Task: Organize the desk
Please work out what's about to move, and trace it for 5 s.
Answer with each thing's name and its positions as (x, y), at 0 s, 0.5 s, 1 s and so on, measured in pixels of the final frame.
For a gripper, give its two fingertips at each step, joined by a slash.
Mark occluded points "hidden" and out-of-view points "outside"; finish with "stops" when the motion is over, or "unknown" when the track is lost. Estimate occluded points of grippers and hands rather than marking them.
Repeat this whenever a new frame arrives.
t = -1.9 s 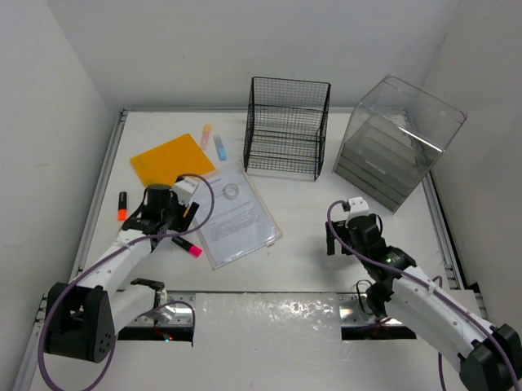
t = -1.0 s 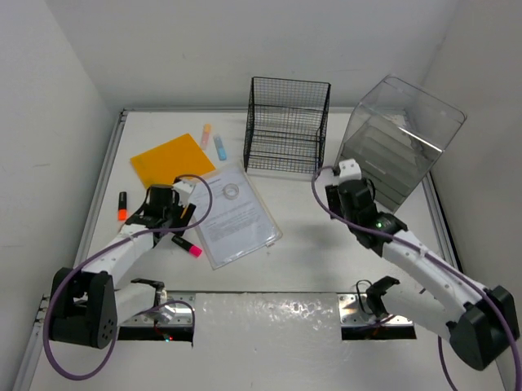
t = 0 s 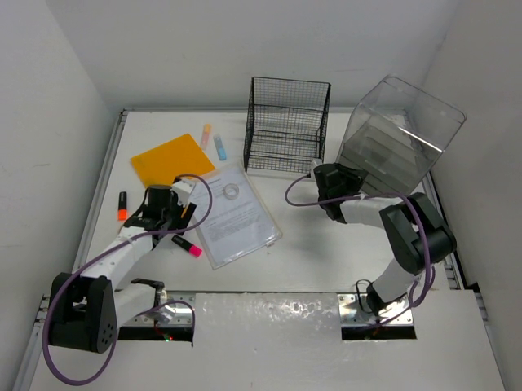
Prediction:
clear plastic drawer: (378, 173) (378, 173) (378, 173) (378, 174) (377, 176) (372, 185) (365, 195) stops
robot's left gripper: (161, 212)/(181, 222) (161, 213)/(181, 223) (161, 213)/(182, 223) (161, 213)/(182, 223) (162, 213)/(182, 223) (162, 213)/(182, 223) (162, 213)/(182, 223) (162, 213)/(182, 223) (162, 213)/(182, 223) (174, 222)/(185, 240) (185, 231)/(185, 254)
robot's right gripper: (361, 180)/(365, 172) (364, 185)/(369, 175) (366, 180)/(369, 175) (370, 174)/(370, 173) (369, 181)/(369, 181) (359, 198)/(359, 198) (353, 206)/(354, 205) (344, 209)/(354, 197) (306, 210)/(327, 192) (287, 218)/(306, 198) (283, 220)/(302, 200)

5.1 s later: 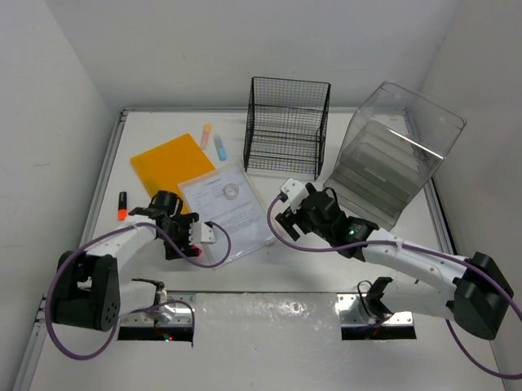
black highlighter with pink cap: (187, 246) (190, 244) (195, 229) (202, 205) (208, 187) (209, 185) (214, 186) hidden hidden (336, 191) (337, 193)
robot's left gripper: (186, 233)/(185, 255) (188, 242)/(188, 249) (196, 216)/(198, 223) (197, 191)/(201, 198) (197, 190)/(202, 196) (197, 191)/(201, 197) (189, 184)/(207, 208) (186, 187)/(205, 208) (182, 186)/(203, 206) (179, 188)/(201, 207) (179, 189)/(200, 208)
robot's right gripper: (284, 222)/(303, 202) (285, 224)/(303, 204) (269, 217)/(290, 202) (218, 190)/(237, 184) (202, 187)/(216, 185) (204, 184)/(207, 184) (211, 185)/(213, 185) (291, 154)/(294, 153) (355, 176)/(358, 174) (356, 185)/(357, 183) (351, 186)/(356, 181)

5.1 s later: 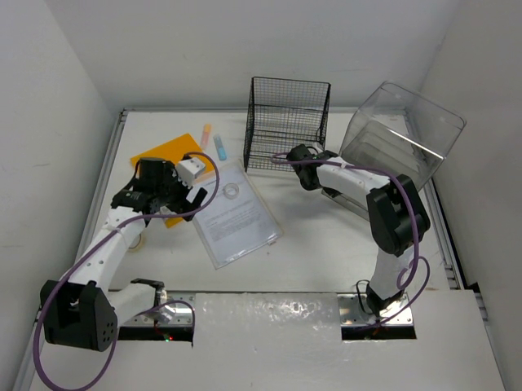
pastel orange highlighter: (205, 136) (205, 136) (205, 136) (205, 136) (205, 136) (200, 131) (195, 119) (216, 124) (237, 148) (238, 149) (250, 153)
robot's left gripper: (178, 189)/(200, 208) (179, 190)/(201, 208) (186, 132)/(209, 141) (195, 133)/(212, 136) (198, 136)/(211, 138) (203, 137)/(207, 137) (184, 98)/(189, 99) (227, 139)/(231, 143) (234, 150)/(237, 154) (236, 150)/(239, 154) (228, 145)/(246, 166)
robot's right gripper: (349, 188)/(356, 181) (344, 180)/(356, 172) (333, 175)/(349, 170) (329, 180)/(345, 175) (328, 181)/(345, 175) (325, 180)/(341, 175) (305, 183)/(325, 176) (270, 146)/(291, 141) (246, 140)/(262, 142) (237, 138)/(247, 140) (240, 140)/(242, 141)

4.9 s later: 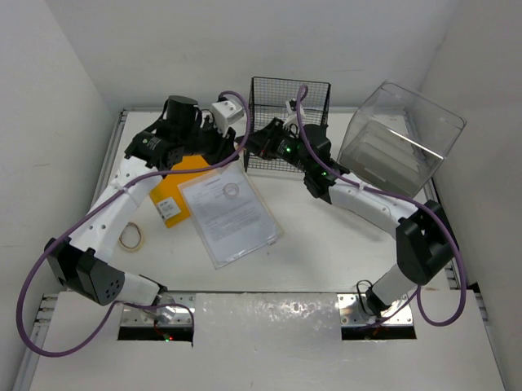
pastel orange highlighter: (239, 150) (280, 161) hidden hidden hidden (349, 204) (349, 204) hidden hidden (354, 204) (354, 204)
pastel blue highlighter: hidden (219, 147) (219, 147) (219, 147) (219, 147) (219, 147) (219, 147) (219, 148) (208, 137) (212, 135) (239, 160)
robot's left gripper: (235, 152)/(240, 157) (220, 146)/(240, 170) (213, 149)/(234, 173) (196, 151)/(219, 170) (198, 140)/(224, 153) (202, 132)/(228, 136) (207, 135)/(229, 137) (219, 144)/(223, 144) (208, 146)/(213, 146) (209, 109)/(214, 112) (242, 153)/(245, 159)
robot's right gripper: (239, 138)/(240, 139) (282, 143)/(287, 142) (350, 168)/(353, 166) (359, 181)/(363, 178) (354, 186)/(366, 175) (351, 179)/(368, 167) (345, 175)/(364, 165) (344, 173)/(366, 165) (327, 175)/(350, 167) (292, 173)/(316, 161) (264, 155)/(281, 148)

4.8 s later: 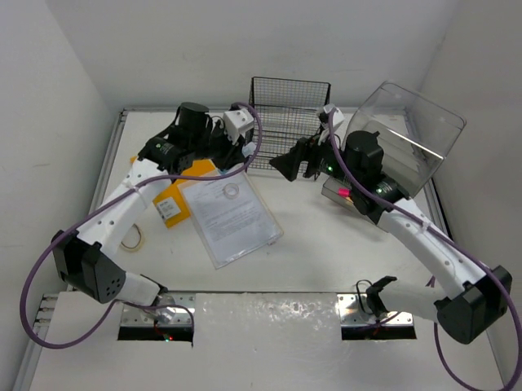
pastel blue highlighter: (238, 159) (240, 163) (241, 166) (244, 168) (256, 173) hidden hidden hidden hidden hidden hidden
robot's left gripper: (241, 153)/(245, 158) (245, 159)/(248, 164) (247, 158)/(250, 164) (247, 156)/(251, 161) (240, 149)/(257, 174) (221, 153)/(240, 176) (212, 154)/(233, 175) (205, 154)/(227, 174) (160, 160)/(190, 170) (112, 185)/(143, 182) (112, 202)/(137, 186)
robot's right gripper: (271, 159)/(289, 149) (257, 149)/(271, 146) (251, 146)/(263, 146) (249, 148)/(252, 148) (263, 155)/(265, 154) (341, 153)/(344, 153) (359, 177)/(361, 176) (351, 189)/(359, 177) (342, 177)/(362, 165) (318, 178)/(339, 169) (317, 182)/(339, 173)

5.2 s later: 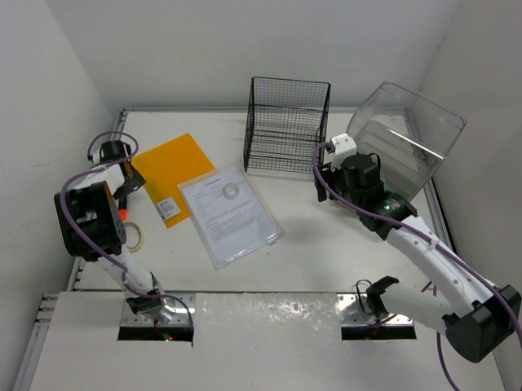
robot's left gripper: (111, 205)/(135, 189) (108, 198)/(132, 182) (121, 203)/(146, 194) (120, 199)/(143, 187) (116, 188)/(147, 183) (117, 202)/(145, 196) (125, 185)/(148, 173) (129, 188)/(155, 178) (121, 166)/(149, 167) (126, 153)/(154, 162) (114, 153)/(141, 164)
robot's right gripper: (317, 182)/(339, 174) (316, 184)/(338, 175) (316, 188)/(337, 179) (316, 189)/(338, 181) (317, 190)/(338, 182) (320, 190)/(342, 182) (315, 191)/(335, 183) (313, 192)/(334, 184) stops

